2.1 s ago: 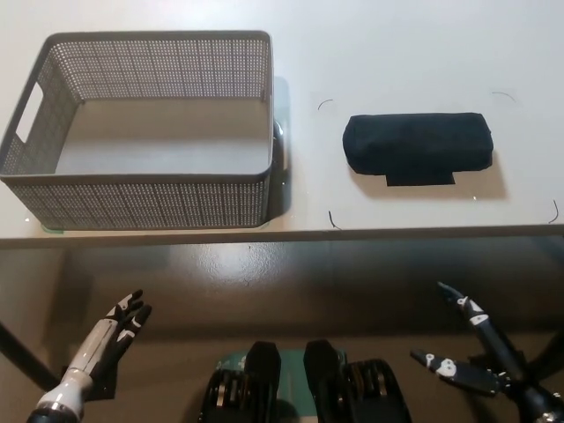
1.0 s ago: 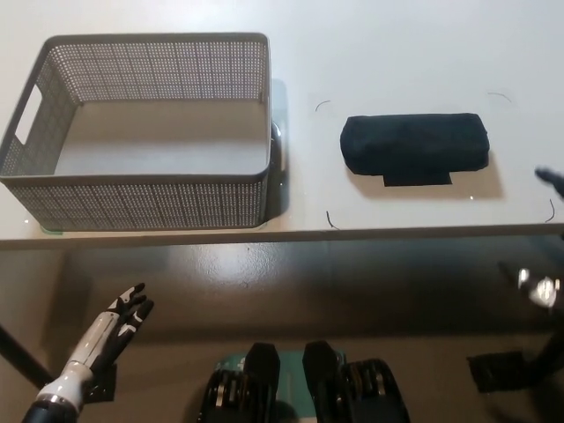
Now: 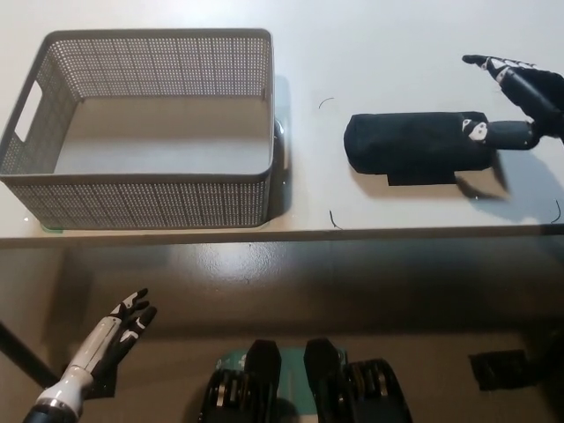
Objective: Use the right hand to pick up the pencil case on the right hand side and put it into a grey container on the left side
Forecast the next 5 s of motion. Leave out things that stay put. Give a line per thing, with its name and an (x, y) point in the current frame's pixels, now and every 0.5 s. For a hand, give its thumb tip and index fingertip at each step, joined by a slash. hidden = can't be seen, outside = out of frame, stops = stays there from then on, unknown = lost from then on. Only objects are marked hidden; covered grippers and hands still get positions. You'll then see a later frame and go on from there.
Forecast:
black pencil case: (418, 144) (418, 144) (418, 144) (418, 144) (418, 144) (417, 144) (416, 146) (415, 146) (418, 144) (424, 140) (417, 104)
left robot hand: (155, 309)/(146, 291) (156, 309)/(147, 291) (157, 310)/(148, 291) (158, 311)/(149, 292) (159, 309)/(152, 289) (161, 308)/(154, 287) (162, 304)/(155, 283) (163, 294)/(156, 272) (164, 286)/(157, 264) stops
right robot hand: (452, 123)/(464, 58) (441, 104)/(450, 43) (407, 110)/(416, 55) (383, 144)/(386, 92) (383, 144)/(385, 93) (385, 151)/(387, 105) (380, 160)/(384, 118) (376, 160)/(380, 119) (378, 148)/(386, 113) (387, 123)/(398, 95) (386, 71)/(396, 41)

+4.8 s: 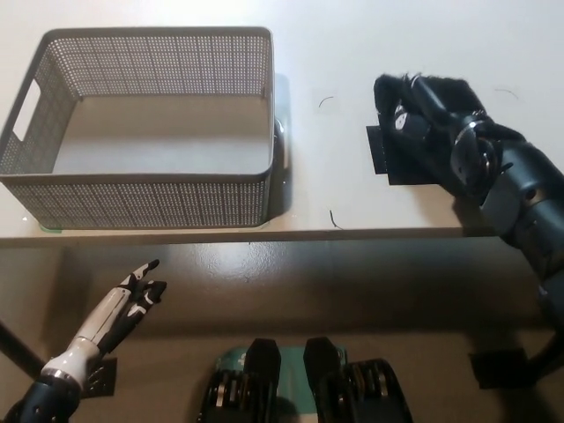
black pencil case: (426, 136) (395, 66) (324, 39) (238, 41) (211, 52) (218, 56) (189, 116) (157, 152) stops
left robot hand: (165, 284)/(158, 262) (166, 280)/(159, 258) (170, 286)/(162, 262) (183, 299)/(177, 274) (209, 304)/(205, 279) (227, 302)/(224, 274) (239, 292)/(237, 263) (240, 292)/(238, 264) (239, 301)/(236, 273) (233, 317)/(229, 291) (220, 330)/(213, 303)
right robot hand: (396, 107)/(405, 79) (365, 29)/(378, 2) (302, 1)/(321, 0) (202, 0)/(223, 0) (177, 0)/(196, 0) (219, 31)/(219, 0) (205, 80)/(217, 0) (222, 76)/(236, 0) (240, 108)/(251, 11) (288, 159)/(304, 62) (325, 218)/(347, 120)

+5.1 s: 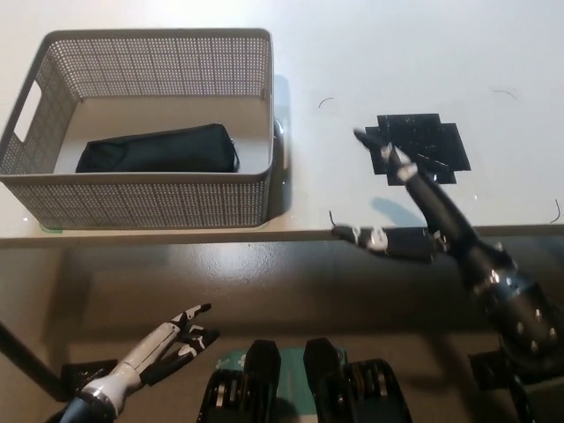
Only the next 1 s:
left robot hand: (218, 333)/(210, 306) (208, 327)/(200, 303) (189, 321)/(186, 302)
right robot hand: (332, 230)/(355, 132) (377, 298)/(399, 220) (409, 352)/(437, 287)

